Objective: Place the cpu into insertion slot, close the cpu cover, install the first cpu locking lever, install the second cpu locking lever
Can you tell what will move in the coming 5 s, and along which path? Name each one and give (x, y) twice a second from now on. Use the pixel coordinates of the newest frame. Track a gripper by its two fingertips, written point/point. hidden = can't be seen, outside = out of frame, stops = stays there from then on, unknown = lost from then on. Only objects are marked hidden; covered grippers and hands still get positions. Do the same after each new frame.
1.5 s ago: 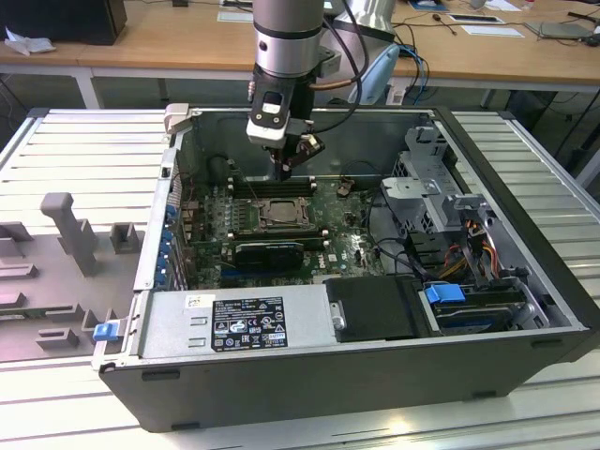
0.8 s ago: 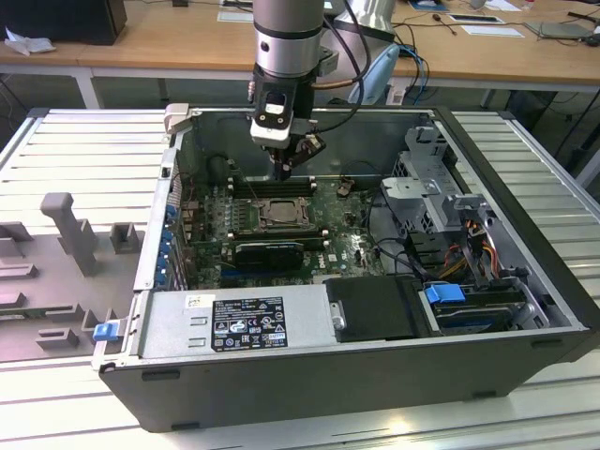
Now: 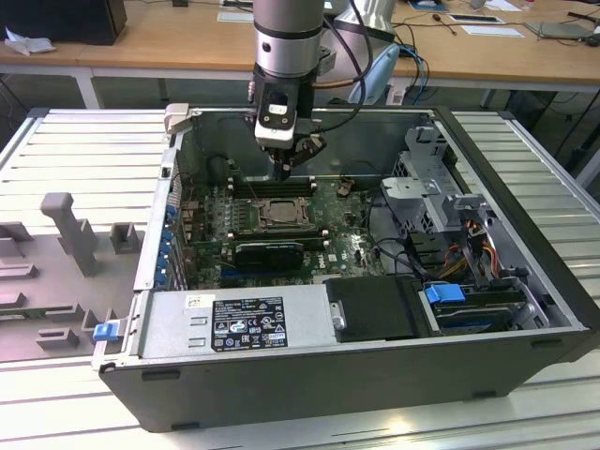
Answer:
gripper: (282, 180)/(282, 180) (282, 180)/(281, 180) (281, 180)/(281, 180) (281, 180)/(280, 180) (280, 180)/(280, 180) (279, 180)/(279, 180) (278, 180)/(278, 180) (277, 181)/(277, 180) (277, 181)/(276, 181) (270, 181)/(269, 181) (258, 182)/(258, 182)

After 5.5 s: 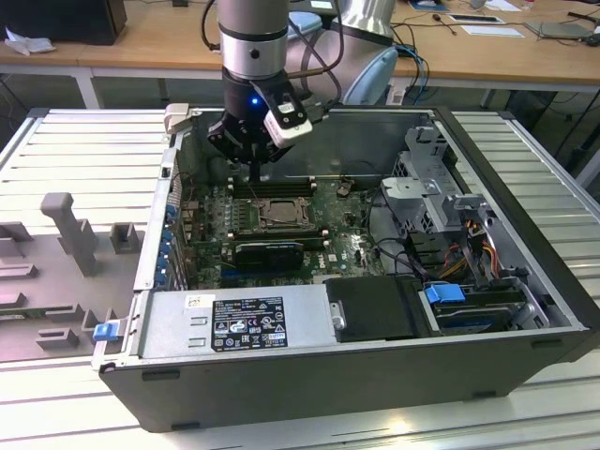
metal cpu locking lever: (249, 187) (249, 187) (249, 187) (249, 187) (250, 186) (251, 186) (253, 186) (254, 186) (255, 186) (257, 186) (262, 187)
gripper: (255, 182)/(255, 182) (251, 183)/(251, 183) (240, 184)/(239, 184) (236, 184)/(236, 184) (235, 183)/(235, 183) (234, 179)/(234, 179) (239, 179)/(239, 179) (244, 179)/(243, 179) (246, 179)/(246, 179) (249, 179)/(249, 179) (253, 179)/(253, 179)

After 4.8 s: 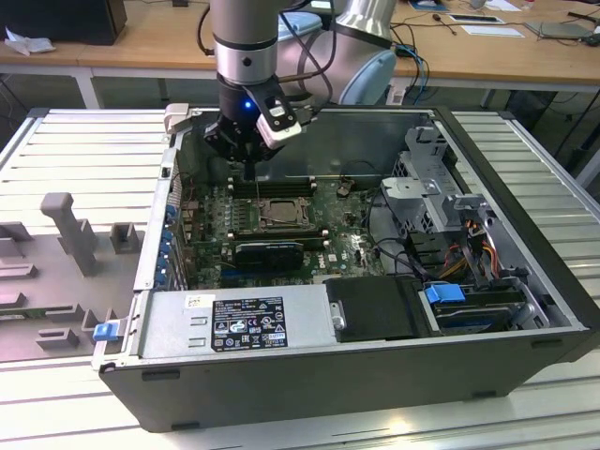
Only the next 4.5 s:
metal cpu locking lever: (258, 186) (270, 189) (277, 191) stops
gripper: (251, 179)/(251, 179) (258, 179)/(257, 179) (265, 179)/(265, 179) (268, 176)/(267, 176) (269, 181)/(269, 181) (271, 185)/(271, 185) (274, 186)/(274, 186) (280, 185)/(280, 185) (283, 187)/(283, 187) (286, 189)/(286, 189)

